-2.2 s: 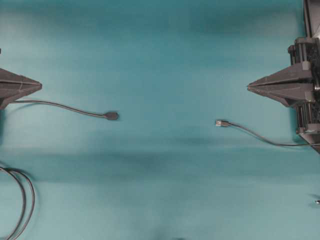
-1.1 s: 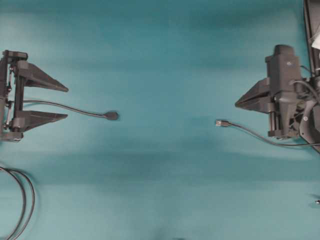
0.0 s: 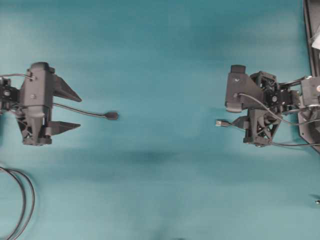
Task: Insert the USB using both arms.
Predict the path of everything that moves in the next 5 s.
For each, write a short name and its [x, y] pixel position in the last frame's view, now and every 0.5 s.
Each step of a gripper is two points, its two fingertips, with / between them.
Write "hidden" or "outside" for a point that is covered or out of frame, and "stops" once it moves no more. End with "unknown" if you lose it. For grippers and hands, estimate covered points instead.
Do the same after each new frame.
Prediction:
robot's left gripper: [87, 98]/[85, 129] [93, 100]/[91, 130] [93, 100]/[91, 130] [93, 99]/[91, 130] [92, 100]/[91, 130] [92, 100]/[92, 129] [97, 98]/[96, 127] [111, 98]/[109, 126] [114, 101]/[112, 126] [117, 106]/[115, 130] [118, 115]/[117, 129]
robot's right gripper: [237, 129]/[239, 112] [231, 132]/[233, 115] [228, 133]/[230, 117] [230, 137]/[232, 120] [227, 137]/[229, 121] [225, 134]/[226, 123] [224, 133]/[226, 124] stops

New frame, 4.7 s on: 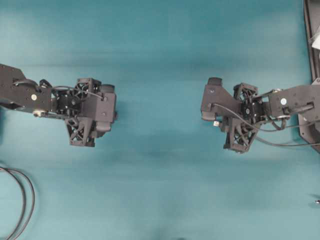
black USB socket connector: [111, 116] [110, 118] hidden [104, 112] [109, 87] [109, 78] [109, 88] [121, 90] [130, 89] [138, 88] [144, 89]
USB plug with metal tip: [221, 125] [221, 125] [220, 125] hidden hidden [232, 61] [224, 52] [205, 60] [199, 63] [193, 65] [184, 70]
robot's left gripper: [119, 110]/[116, 131] [118, 115]/[116, 129] [113, 117]/[111, 125] [113, 112]/[111, 121] [105, 82]/[106, 92] [113, 67]/[116, 74] [111, 91]/[110, 92] [135, 77]/[134, 75] [139, 76]/[139, 74] [146, 85]/[146, 84] [154, 88]/[154, 86]
robot's right gripper: [223, 133]/[224, 124] [223, 134]/[224, 126] [222, 135]/[223, 126] [230, 128]/[230, 119] [239, 104]/[240, 94] [237, 70]/[239, 59] [234, 61]/[237, 51] [206, 70]/[207, 62] [205, 71]/[206, 63] [201, 76]/[201, 69] [190, 81]/[190, 75]

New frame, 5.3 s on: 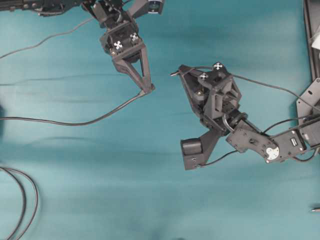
black USB socket connector: [147, 91] [149, 91] [150, 91] [150, 92] [150, 94] [150, 94] [150, 95] [151, 99] [152, 102] [152, 103] [151, 105]
USB plug with metal tip: [178, 73] [169, 78] [168, 80] [163, 83] [163, 86] [163, 87] [163, 90] [162, 92] [162, 95] [162, 98] [162, 101]
robot's left gripper: [155, 90]/[155, 89] [156, 91]/[157, 90] [157, 91]/[158, 90] [158, 91]/[158, 90] [156, 93]/[157, 92] [157, 93]/[158, 92] [158, 94]/[158, 93] [160, 98]/[161, 97] [161, 99]/[162, 98] [161, 100]/[162, 99] [161, 103]/[161, 102]
robot's right gripper: [187, 83]/[186, 76] [180, 87]/[178, 81] [178, 90]/[177, 84] [174, 93]/[172, 86] [174, 95]/[172, 89] [173, 97]/[172, 91] [172, 101]/[170, 95] [170, 105]/[168, 99] [166, 111]/[164, 105] [164, 113]/[162, 107] [170, 116]/[168, 103]

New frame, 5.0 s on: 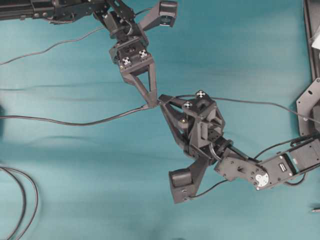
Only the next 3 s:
USB plug with metal tip: [162, 101] [160, 101] [157, 102] [163, 103] [164, 107] [162, 111] [162, 111]
robot's left gripper: [161, 103]/[161, 102] [164, 101]/[165, 101] [157, 102]/[158, 106] [162, 101]/[162, 107] [163, 96]/[163, 115] [158, 84]/[160, 106] [137, 68]/[139, 95]
robot's right gripper: [170, 116]/[168, 103] [176, 126]/[175, 105] [200, 114]/[218, 82] [214, 106]/[235, 75] [226, 94]/[250, 63] [233, 90]/[257, 59] [225, 97]/[241, 66]

